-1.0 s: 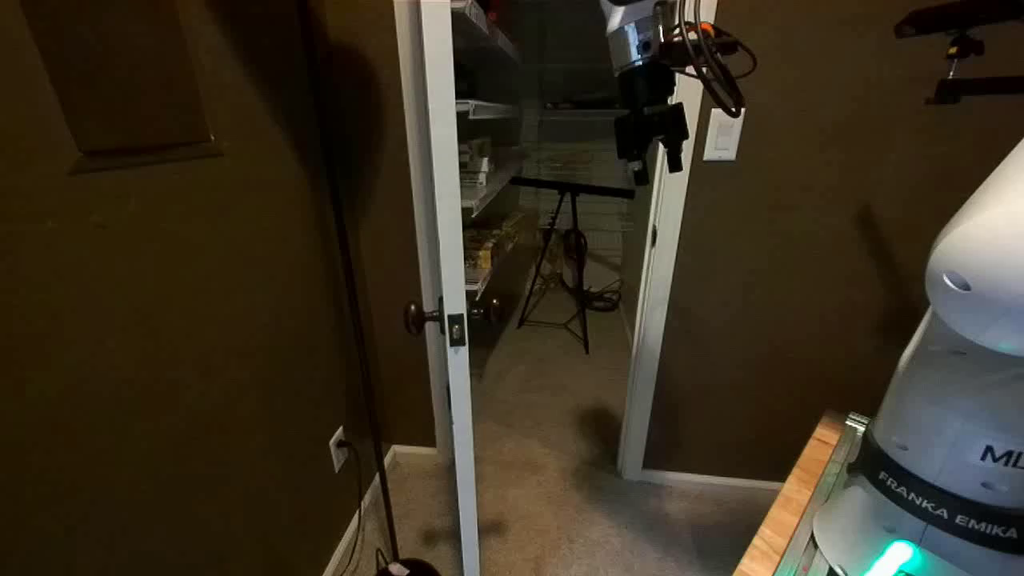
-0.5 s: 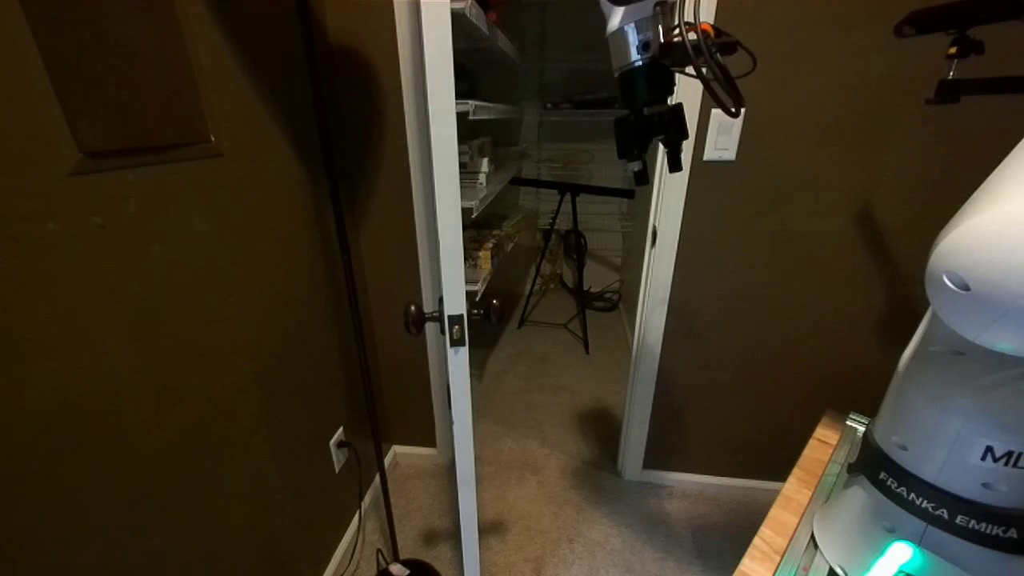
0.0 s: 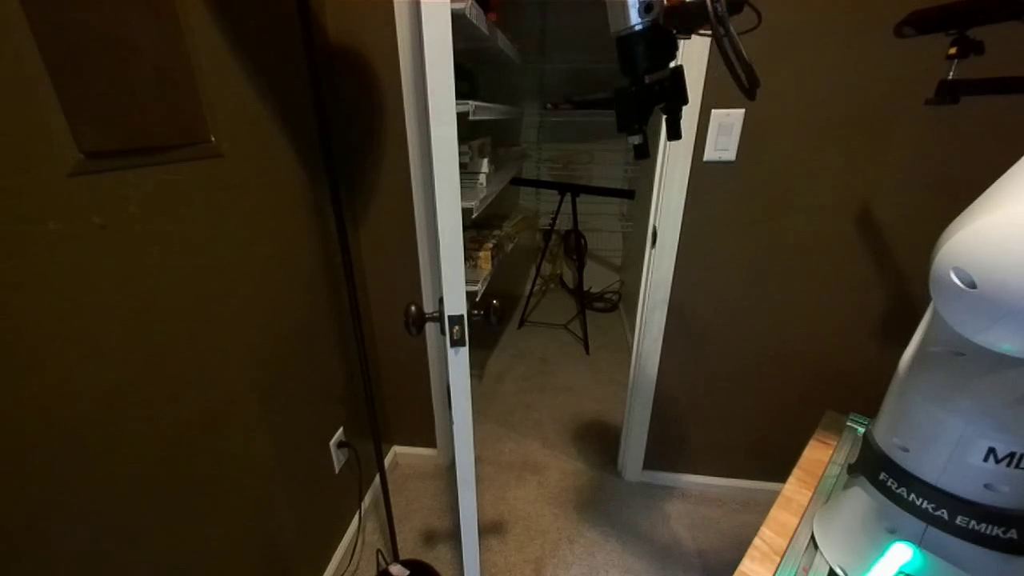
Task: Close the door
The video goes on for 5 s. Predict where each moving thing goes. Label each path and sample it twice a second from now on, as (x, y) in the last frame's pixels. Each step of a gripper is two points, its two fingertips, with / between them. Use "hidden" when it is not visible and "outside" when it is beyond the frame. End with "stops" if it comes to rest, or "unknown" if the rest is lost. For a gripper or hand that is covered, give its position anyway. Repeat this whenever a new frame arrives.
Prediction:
white door: (453, 275) (453, 275) (453, 275) (453, 275) (453, 275) (453, 275) (453, 275) (454, 275) (477, 274) (502, 270) (523, 265)
gripper: (675, 139)/(645, 157) (700, 80)/(668, 110) (662, 46)/(639, 93) (639, 45)/(622, 97) (580, 30)/(570, 88) outside/(497, 50) outside/(433, 36) outside/(428, 50) outside/(466, 61) (525, 1)/(522, 65) (587, 4)/(578, 67)

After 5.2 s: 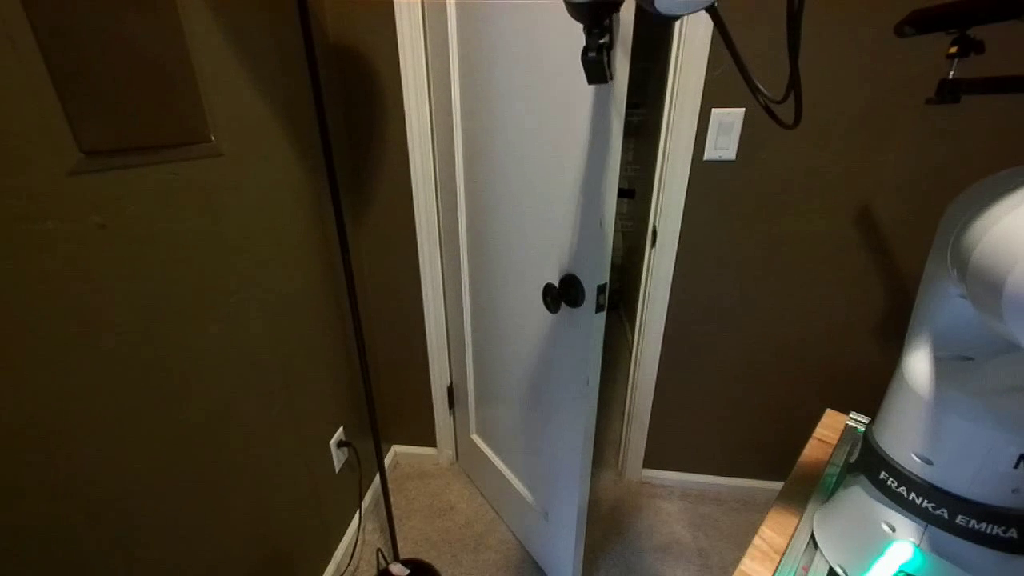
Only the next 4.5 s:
white door: (531, 262) (538, 258) (546, 254) (547, 252) (549, 250) (550, 247) (550, 245) stops
gripper: (613, 9)/(605, 72) (635, 18)/(629, 80) (641, 19)/(634, 80) (663, 64)/(657, 103) (666, 75)/(664, 85) (666, 77)/(665, 78) (662, 83)/(662, 84) (646, 121)/(646, 121) (649, 127)/(649, 127) (658, 127)/(658, 128)

